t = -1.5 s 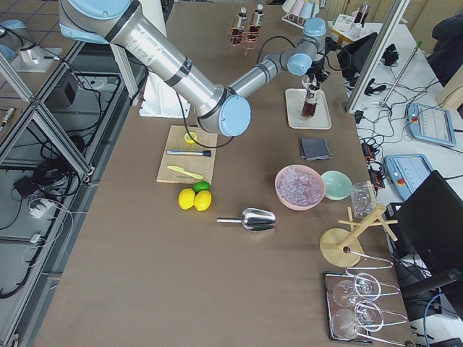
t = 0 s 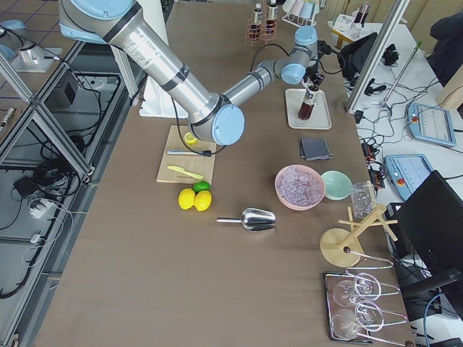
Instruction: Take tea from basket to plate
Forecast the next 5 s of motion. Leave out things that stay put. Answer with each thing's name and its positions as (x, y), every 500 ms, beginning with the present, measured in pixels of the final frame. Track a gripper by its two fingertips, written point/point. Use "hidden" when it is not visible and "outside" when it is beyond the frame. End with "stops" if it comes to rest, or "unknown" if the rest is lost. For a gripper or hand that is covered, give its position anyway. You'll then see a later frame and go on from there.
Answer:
copper wire basket: (260, 30) (263, 30) (265, 30) (268, 30) (273, 31) (275, 32) stops
dark tea bottle with white cap: (256, 23) (258, 23) (259, 24) (263, 24) (268, 24) stops
dark tea bottle with white cap: (271, 19) (272, 19) (274, 20) (277, 21) (282, 21) stops
black robot gripper: (316, 90)/(305, 85) (315, 91)/(304, 86) (314, 92)/(303, 87) (301, 120)/(292, 113) (282, 164)/(275, 156) (266, 199)/(261, 190) (252, 225)/(250, 215) (250, 231)/(250, 220) (250, 235)/(250, 224) stops

